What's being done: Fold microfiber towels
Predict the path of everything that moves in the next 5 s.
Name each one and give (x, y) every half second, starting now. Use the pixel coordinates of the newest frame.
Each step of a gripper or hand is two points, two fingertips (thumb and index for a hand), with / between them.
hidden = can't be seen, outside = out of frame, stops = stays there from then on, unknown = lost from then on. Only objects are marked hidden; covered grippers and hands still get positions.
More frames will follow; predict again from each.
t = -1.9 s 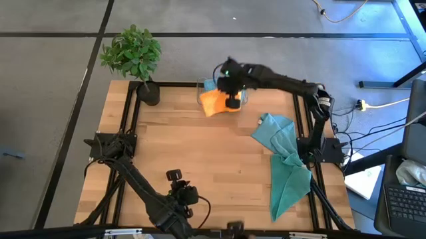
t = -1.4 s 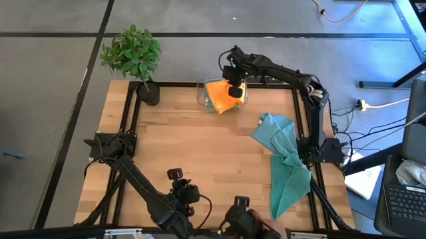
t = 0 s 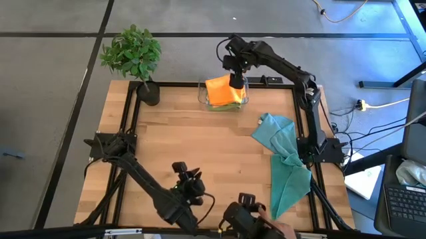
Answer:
hand on the left: outside outside outside (202, 235)/(196, 230) (199, 232)/(193, 225) (196, 230)/(189, 222) (196, 229)/(190, 219) (196, 227)/(191, 217) (195, 226)/(190, 216) (192, 226)/(187, 215) outside
hand on the right: (251, 215)/(260, 207) (244, 224)/(253, 216) (254, 226)/(264, 218) (254, 228)/(264, 219) (252, 228)/(262, 219) (249, 230)/(260, 222) (249, 227)/(260, 217) (249, 221)/(259, 212) (249, 221)/(258, 211) (249, 221)/(258, 211) outside
robot's left gripper: (199, 168)/(201, 171) (212, 157)/(213, 160) (218, 125)/(218, 125) (223, 99)/(223, 99) (220, 88)/(220, 88) (215, 94)/(215, 94) (216, 93)/(216, 93) (216, 94)/(216, 95) (214, 94)/(214, 94) (211, 89)/(211, 89) (217, 105)/(217, 105)
robot's right gripper: (232, 78)/(233, 70) (226, 88)/(227, 84) (229, 89)/(230, 88) (231, 92)/(231, 92) (232, 90)/(232, 89) (231, 95)/(231, 95) (231, 95)/(231, 95) (231, 88)/(231, 88) (232, 92)/(232, 92) (233, 88)/(233, 87) (239, 102)/(239, 101)

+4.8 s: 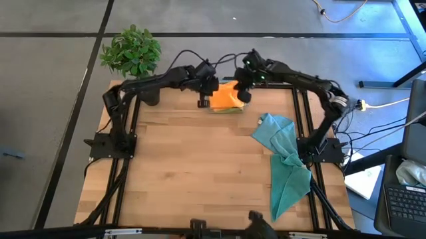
light blue towel: (276, 134) (276, 134) (276, 134) (275, 134) (273, 136) (261, 141) (251, 149) (240, 157) (238, 159) (239, 161) (239, 163)
teal green towel: (288, 183) (288, 183) (288, 183) (288, 183) (288, 183) (286, 185) (284, 187) (281, 189) stops
robot's left gripper: (213, 92)/(213, 92) (224, 121)/(224, 121) (223, 151)/(223, 151) (222, 164)/(222, 164) (221, 165)/(221, 165) (220, 166)/(220, 166) (216, 171)/(216, 171) (213, 168)/(214, 171) (218, 167)/(219, 173) (217, 164)/(218, 169) (217, 163)/(218, 168)
robot's right gripper: (234, 90)/(234, 89) (249, 117)/(249, 117) (258, 136)/(258, 136) (254, 140)/(256, 134) (253, 140)/(254, 138) (234, 153)/(234, 153) (232, 172)/(231, 171) (229, 172)/(229, 171) (230, 174)/(229, 174) (232, 178)/(231, 177) (232, 178)/(232, 177)

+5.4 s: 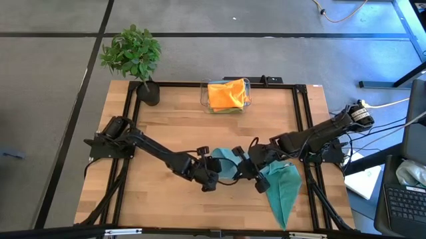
light blue towel: (239, 163) (237, 163) (237, 164) (237, 165) (237, 164) (237, 164) (237, 164) (237, 164) (237, 163) (235, 165) (236, 179)
robot's left gripper: (216, 164)/(217, 170) (213, 174)/(214, 180) (212, 172)/(213, 178) (211, 174)/(212, 180) (213, 175)/(214, 181) (214, 176)/(216, 182) (217, 176)/(218, 181) (214, 179)/(216, 184) (211, 169)/(213, 172) (209, 170)/(209, 170) (213, 188)/(213, 188)
robot's right gripper: (234, 180)/(233, 180) (232, 171)/(231, 170) (233, 168)/(233, 168) (239, 161)/(239, 160) (243, 154)/(243, 154) (244, 154)/(243, 153) (244, 153)/(244, 153) (245, 151)/(245, 151) (245, 151)/(245, 150) (244, 156)/(244, 156) (247, 181)/(247, 181)

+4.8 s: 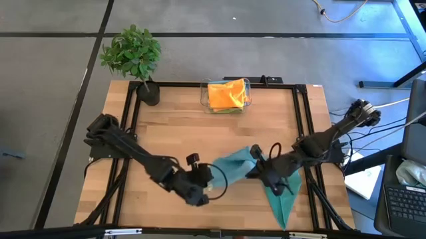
light blue towel: (234, 167) (240, 197) (236, 184) (236, 180) (237, 178) (238, 178) (238, 179) (238, 178) (238, 178) (233, 179) (228, 181)
robot's left gripper: (213, 178)/(213, 178) (203, 192)/(203, 192) (209, 180)/(210, 184) (223, 171)/(224, 180) (235, 173)/(235, 182) (236, 180)/(235, 189) (230, 189)/(229, 197) (230, 188)/(229, 196) (230, 189)/(230, 195) (229, 195)/(229, 195) (212, 207)/(212, 207)
robot's right gripper: (246, 176)/(246, 176) (252, 184)/(252, 184) (246, 169)/(246, 168) (251, 174)/(251, 174) (251, 174)/(251, 174) (250, 169)/(250, 169) (250, 169)/(250, 169) (250, 169)/(250, 169) (251, 169)/(251, 169) (254, 170)/(253, 170) (261, 180)/(261, 180)

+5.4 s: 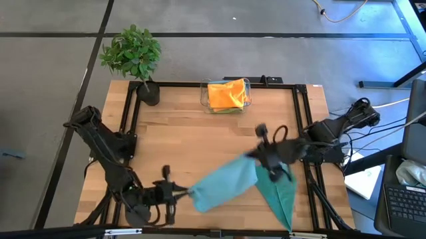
light blue towel: (224, 182) (219, 183) (218, 173) (216, 165) (213, 157) (213, 157) (214, 158) stops
robot's left gripper: (194, 190)/(194, 190) (196, 200)/(196, 200) (183, 185)/(183, 185) (178, 156)/(178, 156) (186, 162)/(186, 162) (191, 176)/(191, 176) (191, 179)/(191, 179) (190, 183)/(190, 183) (194, 189)/(195, 192) stops
robot's right gripper: (246, 157)/(246, 157) (247, 176)/(247, 175) (238, 151)/(238, 151) (222, 116)/(222, 116) (230, 128)/(230, 127) (240, 147)/(240, 146) (245, 158)/(245, 158) (251, 164)/(251, 162) (251, 164)/(248, 159) (245, 178)/(242, 173) (242, 178)/(240, 169)

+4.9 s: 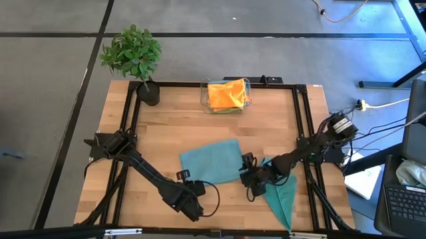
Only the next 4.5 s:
light blue towel: (212, 161) (212, 161) (212, 161) (215, 158) (220, 158) (220, 164) (219, 169) (220, 168) (221, 166) (224, 162)
robot's left gripper: (195, 189)/(195, 192) (192, 190)/(193, 193) (192, 188)/(192, 189) (192, 185)/(192, 186) (200, 185)/(200, 185) (202, 192)/(202, 192) (192, 192)/(192, 192) (192, 192)/(192, 192) (190, 176)/(190, 176) (193, 150)/(193, 150)
robot's right gripper: (242, 178)/(240, 170) (243, 180)/(241, 172) (242, 173)/(242, 170) (246, 162)/(246, 161) (250, 160)/(250, 159) (254, 165)/(254, 163) (251, 178)/(250, 176) (251, 180)/(250, 178) (248, 151)/(248, 151) (251, 132)/(251, 132)

